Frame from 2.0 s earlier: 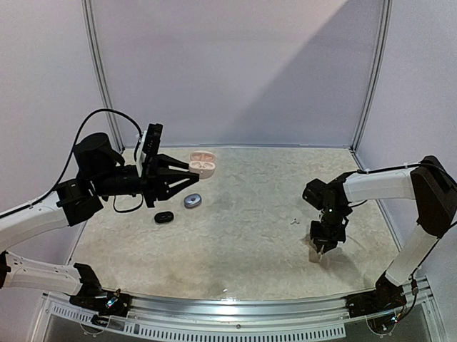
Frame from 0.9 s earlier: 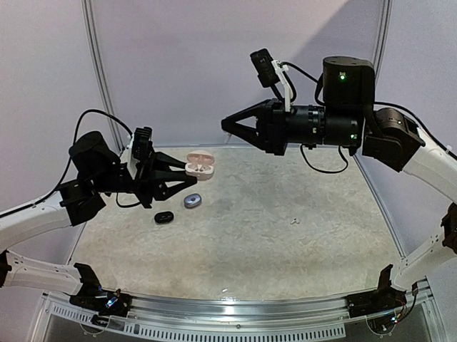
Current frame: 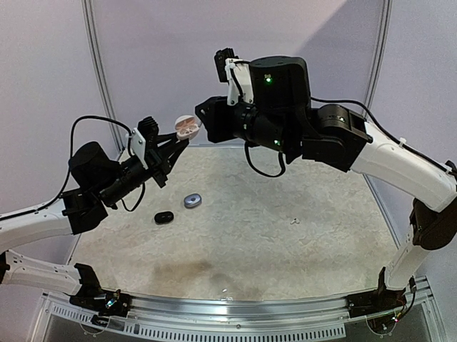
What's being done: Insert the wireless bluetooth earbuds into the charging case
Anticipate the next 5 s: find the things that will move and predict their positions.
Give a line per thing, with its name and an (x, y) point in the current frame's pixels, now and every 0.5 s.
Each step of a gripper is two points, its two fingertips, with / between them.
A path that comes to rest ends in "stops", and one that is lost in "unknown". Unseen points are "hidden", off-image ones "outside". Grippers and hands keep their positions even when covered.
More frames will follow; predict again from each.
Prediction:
pink charging case: (187, 128) (186, 127) (183, 133) (178, 138) (173, 140) (173, 141) (173, 142) (174, 142) (178, 140) (182, 136) (182, 135)
white earbud: (199, 123) (201, 212) (229, 255) (233, 260) (233, 260) (233, 260) (233, 260) (233, 260) (220, 173) (187, 125) (176, 122)
robot's left gripper: (182, 135)/(187, 141) (182, 134)/(187, 140) (179, 140)/(185, 145) (171, 145)/(177, 149) (168, 148)/(173, 152) (167, 149)/(173, 153) (168, 149)/(173, 153) (168, 149)/(173, 153) (174, 149)/(178, 154) (180, 143)/(183, 150) (180, 140)/(182, 147)
robot's right gripper: (196, 111)/(202, 111) (191, 119)/(191, 119) (201, 120)/(201, 120) (243, 169)/(259, 167) (218, 247)/(238, 240) (229, 262)/(240, 257) (231, 261)/(237, 258) (231, 260)/(235, 258) (209, 193)/(214, 192) (188, 94)/(192, 93) (173, 113)/(176, 112)

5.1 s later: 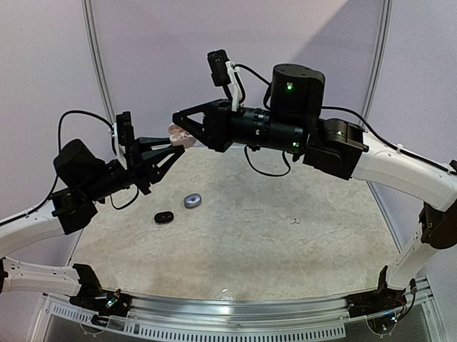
white earbud: (176, 124) (180, 132) (186, 129) hidden hidden (188, 132) (188, 130) (189, 134) (189, 136) (187, 133) (185, 132)
robot's right gripper: (174, 119)/(177, 117) (179, 127)/(182, 125) (184, 121)/(188, 119) (182, 128)/(185, 127) (185, 130)/(189, 128) (187, 130)/(197, 127) (196, 115)/(210, 112) (188, 123)/(191, 122) (187, 132)/(189, 131) (185, 116)/(198, 114) (185, 118)/(200, 117)

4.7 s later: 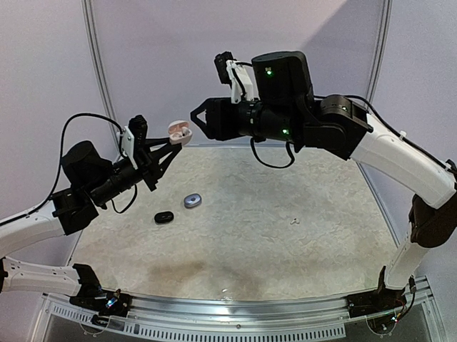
pink charging case: (180, 133) (179, 134) (179, 135) (179, 135) (189, 149) (197, 183) (201, 193) (202, 182) (197, 172) stops
white earbud: (185, 131) (184, 133) hidden hidden (193, 148) (201, 184) (204, 195) (206, 182) (202, 170) stops
robot's left gripper: (175, 140)/(180, 146) (175, 142)/(179, 147) (175, 142)/(180, 147) (176, 143)/(180, 148) (185, 157)/(187, 162) (196, 189)/(192, 197) (198, 197)/(195, 205) (198, 187)/(198, 194) (192, 176)/(195, 182) stops
robot's right gripper: (191, 117)/(208, 115) (183, 130)/(197, 127) (181, 133)/(187, 131) (176, 134)/(187, 131) (209, 99)/(226, 97) (278, 134)/(294, 137) (285, 164)/(301, 167) (282, 193)/(295, 194) (224, 148)/(239, 146) (193, 156)/(203, 153) (195, 162)/(203, 159)

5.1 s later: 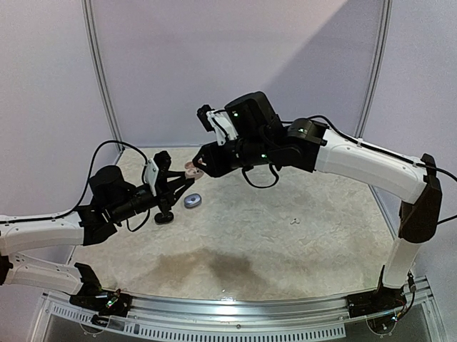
pink charging case: (194, 170) (194, 171) (192, 170) (192, 169) (190, 168) (195, 173) (202, 185) (205, 192) (206, 195) (206, 195) (201, 189)
white earbud: (199, 169) hidden hidden hidden (194, 164) (195, 163) (191, 176) (199, 188) (202, 193) hidden hidden
robot's left gripper: (189, 175)/(193, 180) (189, 175)/(193, 181) (187, 174)/(192, 180) (186, 173)/(191, 179) (185, 172)/(190, 177) (188, 175)/(192, 181) (197, 189)/(198, 195) (201, 195)/(200, 202) stops
robot's right gripper: (194, 163)/(202, 160) (195, 169)/(202, 167) (191, 169)/(198, 167) (193, 167)/(195, 166) (193, 162)/(196, 161) (194, 155)/(197, 154) (186, 168)/(188, 164) (197, 184)/(198, 180) (198, 189)/(199, 185) (196, 194)/(197, 191) (193, 199)/(196, 186)

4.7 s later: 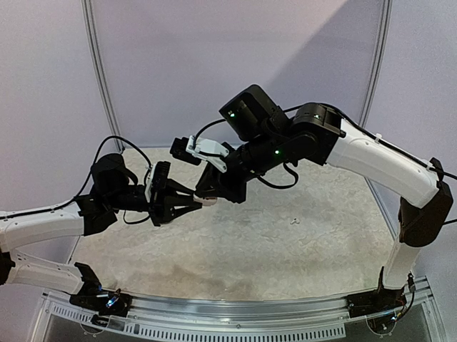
pink charging case: (206, 195) (198, 186) (190, 177) (179, 173) (167, 175) (163, 174) stops
white earbud: hidden hidden hidden (174, 172) (162, 174) (158, 174) stops
white earbud: (295, 222) (295, 222) (295, 222) (295, 222) (295, 222) (295, 222) (295, 222) (291, 224) (287, 227) stops
robot's left gripper: (201, 197)/(200, 204) (201, 193)/(200, 201) (193, 185)/(194, 191) (174, 177)/(176, 181) (163, 182)/(165, 186) (160, 180)/(162, 185) stops
robot's right gripper: (196, 195)/(197, 192) (188, 194)/(192, 177) (197, 127)/(211, 114) (279, 154)/(298, 156) (290, 202)/(309, 204) (296, 214)/(309, 218) (294, 217)/(303, 221) (293, 219)/(299, 221) (285, 226)/(292, 226) (280, 229)/(290, 227) (284, 230)/(295, 228)

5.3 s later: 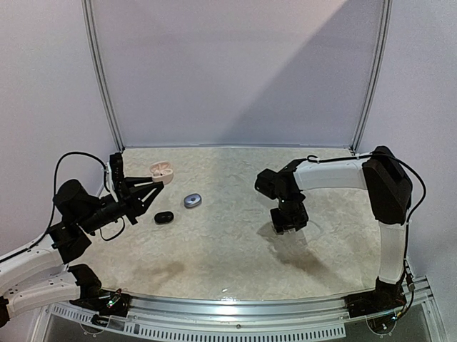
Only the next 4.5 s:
pink charging case: (161, 172) (162, 173) (163, 173) (163, 173) (163, 173) (163, 173) (164, 168) (162, 146) (159, 131) (159, 129)
white earbud: (156, 172) (157, 173) (158, 173) (158, 173) (158, 173) (158, 173) (159, 169) (158, 148) (155, 135) (154, 133)
white earbud: (289, 231) (287, 228) (287, 233) (287, 233) (286, 232) (285, 231) (243, 164) (186, 122) (159, 124) (160, 127)
robot's left gripper: (159, 179)/(162, 184) (159, 179)/(162, 184) (160, 180)/(162, 184) (159, 180)/(162, 184) (159, 180)/(162, 184) (160, 180)/(162, 184) (160, 174)/(163, 179) (159, 148)/(163, 154) (156, 137)/(161, 142) (156, 136)/(161, 141)
robot's right gripper: (282, 232)/(295, 229) (277, 227)/(289, 224) (282, 228)/(291, 227) (281, 231)/(289, 229) (281, 234)/(288, 232) (282, 233)/(286, 232) (238, 157)/(241, 157) (176, 105)/(178, 106) (157, 118)/(160, 119) (158, 122)/(160, 123)

